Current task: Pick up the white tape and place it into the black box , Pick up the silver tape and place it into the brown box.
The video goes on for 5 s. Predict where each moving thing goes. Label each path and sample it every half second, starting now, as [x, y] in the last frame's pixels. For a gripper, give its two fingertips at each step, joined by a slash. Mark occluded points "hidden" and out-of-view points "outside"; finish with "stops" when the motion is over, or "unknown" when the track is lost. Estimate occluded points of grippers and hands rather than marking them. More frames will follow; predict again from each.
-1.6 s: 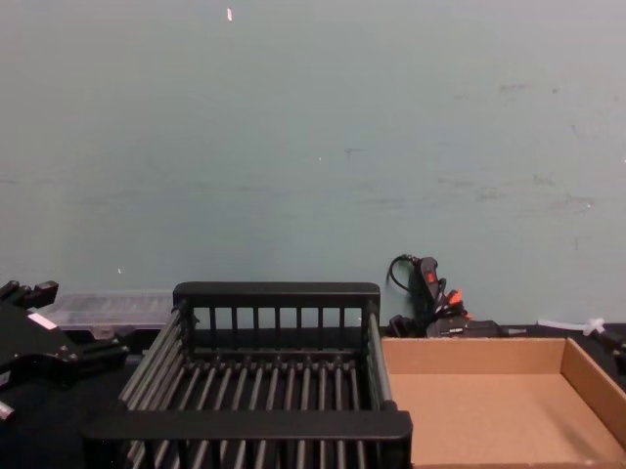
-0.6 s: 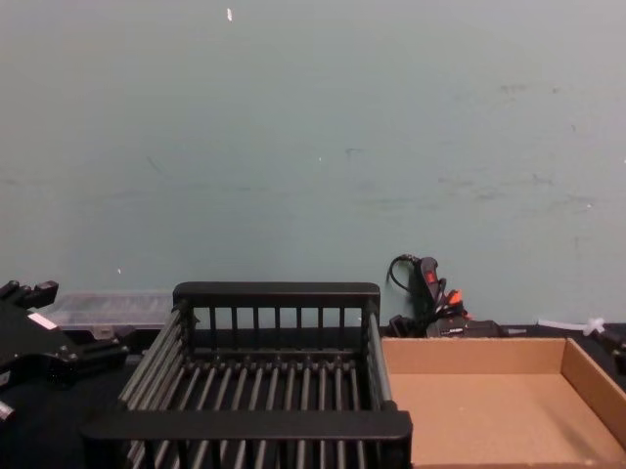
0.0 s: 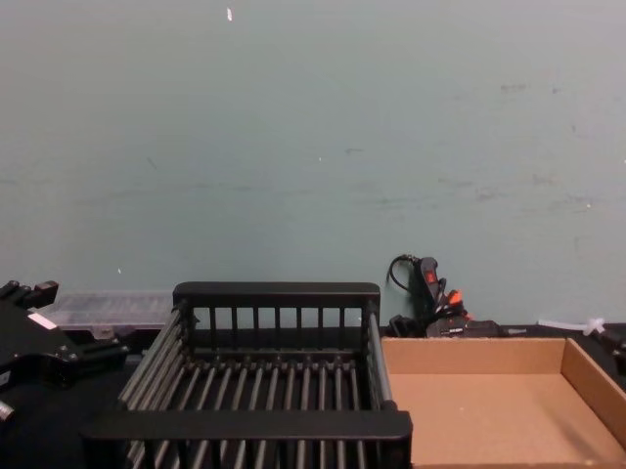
robot's right gripper: [607, 328]/outside [616, 331]/outside [622, 346]/outside outside outside outside outside outside outside outside outside

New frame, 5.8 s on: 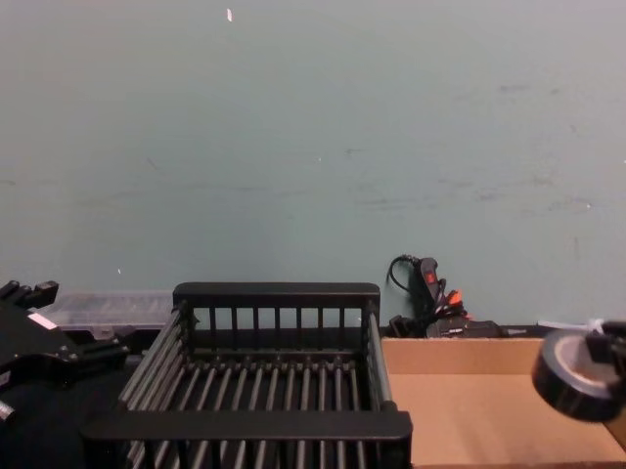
silver tape roll: [580, 376] [535, 334] [507, 339] [505, 373] [511, 392] stops
robot's right gripper: [592, 333]/[603, 326] [545, 281]/[556, 275] [512, 318]/[522, 312] [510, 322]/[523, 315] [494, 329]/[535, 305] [485, 335]/[547, 299] [485, 332]/[548, 296] [508, 332]/[573, 295] [515, 393]/[582, 350] outside outside

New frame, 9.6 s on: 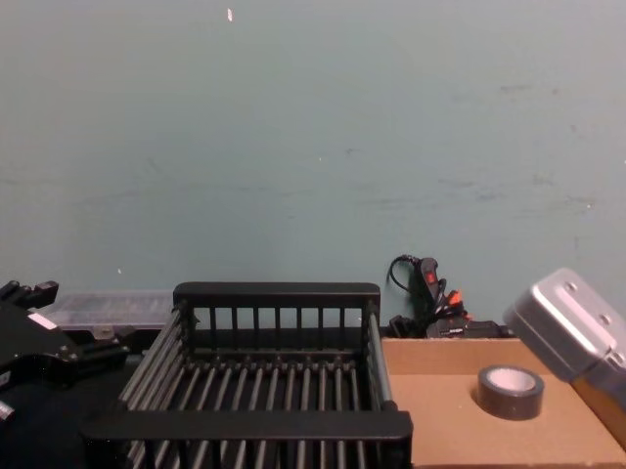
white tape roll: hidden hidden hidden hidden [399, 467] [388, 417] [355, 306] [304, 300] [288, 336] [285, 365] [283, 393]
robot's right gripper: outside outside outside outside outside [411, 354]/[419, 348] [379, 257]/[386, 252] [330, 260]/[338, 256] [315, 297]/[323, 293] [315, 300]/[324, 295] [298, 307]/[333, 287]

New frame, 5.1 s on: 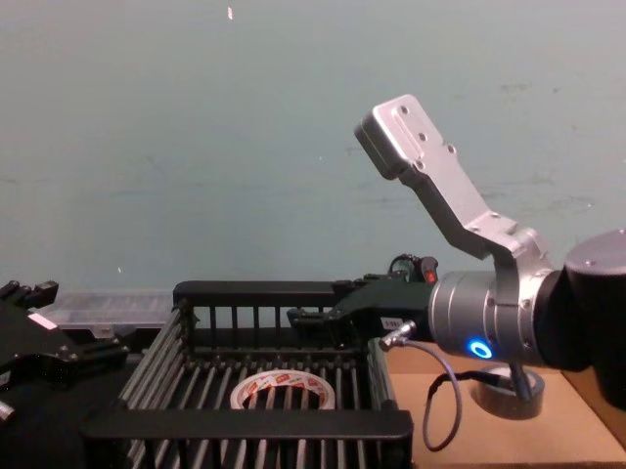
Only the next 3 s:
robot's right gripper: [295, 309]/[336, 286] [286, 315]/[346, 280] [306, 292]/[367, 260] [424, 266]/[488, 238] [499, 298]/[565, 273] [510, 332]/[576, 307] [509, 331]/[575, 307]

